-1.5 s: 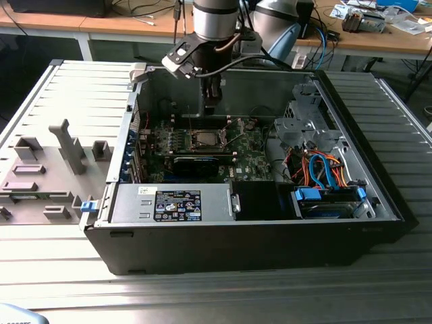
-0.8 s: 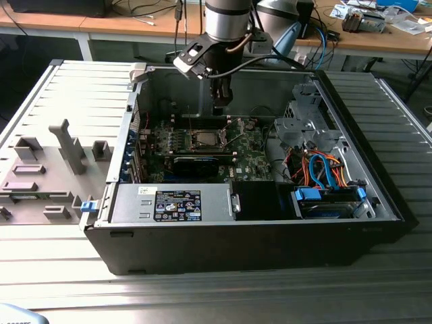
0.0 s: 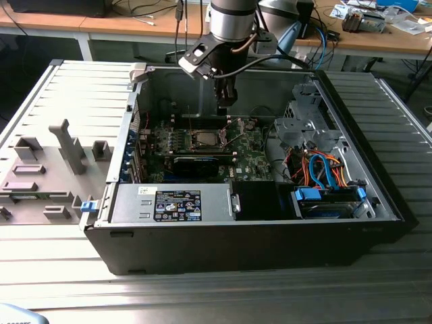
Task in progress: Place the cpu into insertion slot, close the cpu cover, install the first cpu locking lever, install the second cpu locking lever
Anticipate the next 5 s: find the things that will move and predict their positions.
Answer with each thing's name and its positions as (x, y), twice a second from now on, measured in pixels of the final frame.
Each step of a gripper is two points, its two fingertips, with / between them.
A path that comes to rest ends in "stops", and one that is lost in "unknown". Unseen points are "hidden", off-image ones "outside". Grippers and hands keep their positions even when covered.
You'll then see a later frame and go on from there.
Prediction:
gripper: (221, 115)/(221, 115) (223, 115)/(223, 115) (225, 115)/(225, 115) (227, 115)/(227, 115) (229, 115)/(229, 115) (232, 116)/(232, 115) (236, 116)/(236, 115) (239, 116)/(239, 116) (242, 116)/(241, 116) (246, 116)/(246, 116) (248, 117)/(247, 116)

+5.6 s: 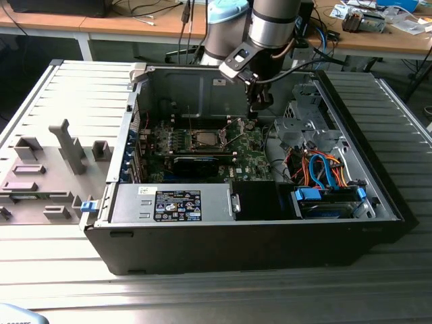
gripper: (251, 118)/(251, 118) (254, 119)/(254, 119) (254, 122)/(254, 122) (254, 124)/(254, 124) (254, 126)/(254, 126) (254, 127)/(254, 127) (254, 129)/(254, 129) (254, 131)/(254, 130) (253, 130)/(253, 130) (252, 129)/(252, 129) (248, 128)/(248, 128)

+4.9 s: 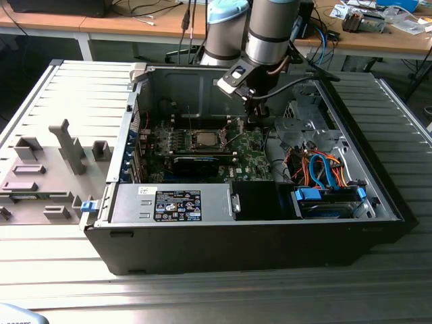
gripper: (249, 128)/(249, 128) (245, 128)/(245, 127) (244, 126)/(244, 126) (242, 125)/(242, 124) (241, 123)/(241, 123) (240, 122)/(240, 122) (240, 121)/(239, 121) (239, 121)/(239, 121) stops

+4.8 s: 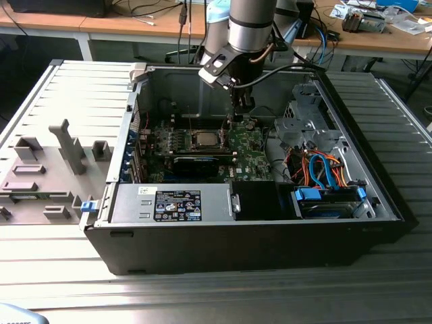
metal CPU socket cover: (225, 128) (224, 128) (223, 128) (223, 128) (222, 128) (218, 129) (208, 137) stops
gripper: (237, 121)/(237, 121) (234, 121)/(234, 121) (233, 121)/(233, 121) (233, 121)/(233, 121) (230, 121)/(230, 121) (230, 121)/(230, 121) (227, 122)/(227, 121) stops

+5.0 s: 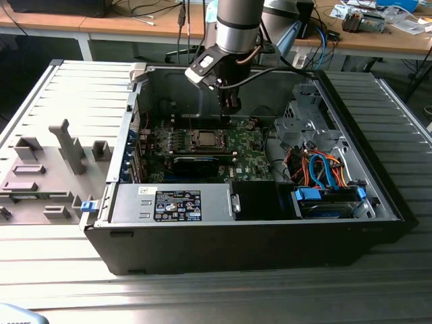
gripper: (225, 122)/(225, 122) (224, 123)/(224, 123) (223, 123)/(223, 123) (222, 124)/(222, 124) (221, 125)/(221, 124) (219, 125)/(219, 125) (218, 126)/(218, 126) (217, 127)/(217, 127) (217, 128)/(217, 128) stops

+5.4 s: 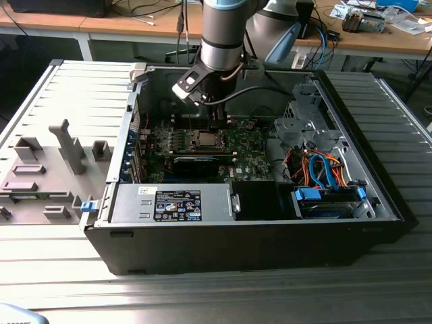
metal CPU locking lever: (215, 137) (211, 139) (209, 142) stops
gripper: (213, 133)/(213, 133) (208, 135)/(208, 134) (205, 137)/(205, 137) (201, 141)/(201, 141) (202, 141)/(202, 141) (210, 141)/(210, 141) (212, 132)/(212, 132) (213, 124)/(212, 124) stops

